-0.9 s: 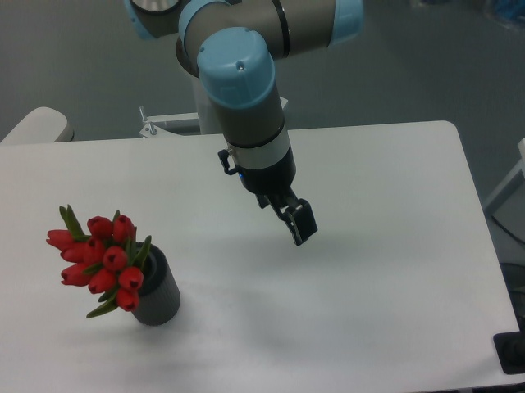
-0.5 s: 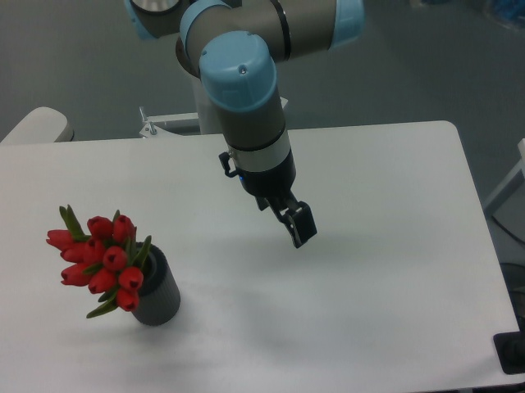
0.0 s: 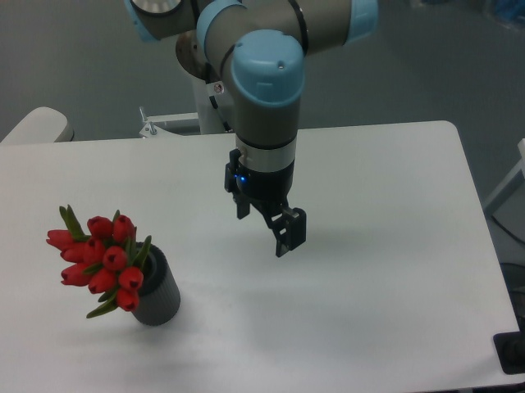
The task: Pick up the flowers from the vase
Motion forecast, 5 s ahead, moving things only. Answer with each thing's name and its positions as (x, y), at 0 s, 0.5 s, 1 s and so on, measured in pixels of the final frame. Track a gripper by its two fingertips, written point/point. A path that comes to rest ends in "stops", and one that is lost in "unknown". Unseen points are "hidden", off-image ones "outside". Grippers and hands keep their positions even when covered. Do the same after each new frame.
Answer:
red tulip bouquet: (105, 263) (105, 263) (105, 263) (105, 263) (105, 263) (105, 263) (104, 262) (103, 262) (107, 261) (105, 245) (95, 226)
gripper: (283, 251)/(246, 216) (244, 264)/(203, 229) (203, 265)/(165, 229) (170, 267)/(135, 226) (161, 275)/(132, 233) (144, 285)/(117, 242) (132, 287)/(106, 242) (123, 282)/(112, 262) (124, 280)/(118, 270) (127, 264)/(119, 254) (112, 247)/(103, 236)

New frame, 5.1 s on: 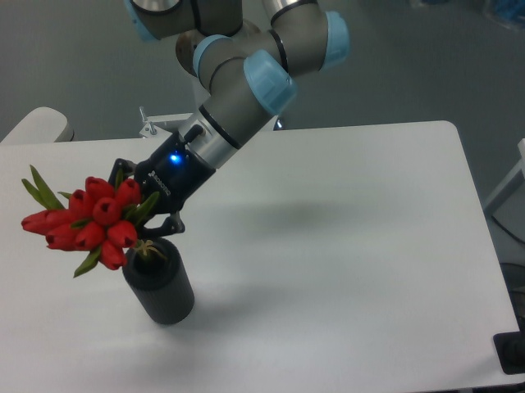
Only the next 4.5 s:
red tulip bouquet: (93, 222) (87, 213) (93, 204) (99, 195) (127, 191) (234, 202) (326, 212) (341, 225) (356, 238) (364, 245)
gripper: (110, 245)/(101, 233) (106, 242)/(96, 230) (129, 243)/(118, 231) (122, 226)/(111, 215) (118, 220)/(106, 208) (212, 227)/(197, 217) (352, 245)/(336, 238) (371, 263)/(356, 257) (374, 264)/(358, 258) unknown

